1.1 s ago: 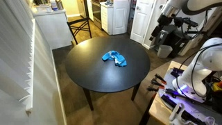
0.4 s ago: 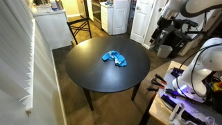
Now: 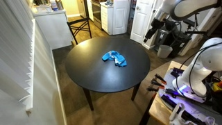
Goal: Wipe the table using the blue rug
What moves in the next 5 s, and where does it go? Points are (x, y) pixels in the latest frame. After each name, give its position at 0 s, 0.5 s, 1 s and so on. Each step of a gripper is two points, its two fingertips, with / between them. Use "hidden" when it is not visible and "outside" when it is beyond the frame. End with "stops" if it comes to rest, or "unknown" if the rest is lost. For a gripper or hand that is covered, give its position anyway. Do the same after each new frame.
blue cloth: (115, 58) (115, 58) (115, 58) (115, 58) (115, 58) (115, 58) (115, 58) (115, 58) (113, 60) (109, 63) (107, 67)
gripper: (149, 39)/(145, 42) (137, 43)/(133, 46) (125, 50)/(121, 52) (120, 55)/(115, 56) (119, 55)/(115, 56) (117, 54)/(112, 55) (118, 53)/(112, 55) (117, 54)/(113, 56) (116, 55)/(114, 56) (108, 60)/(108, 61) (106, 63)/(106, 64)

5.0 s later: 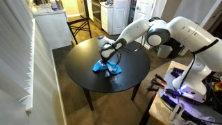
blue cloth: (107, 67) (111, 61) (113, 60) (114, 59) (116, 58) (107, 67) (107, 71) (114, 62) (119, 56) stops
gripper: (106, 63)/(106, 64) (112, 58)/(111, 59) (122, 52)/(122, 52) (126, 51)/(125, 51) (118, 55)/(117, 55) (107, 63)/(107, 64) (105, 68)/(105, 69) (113, 59)/(112, 59) (122, 52)/(121, 52) (120, 52)/(117, 52) (118, 49)/(113, 50)

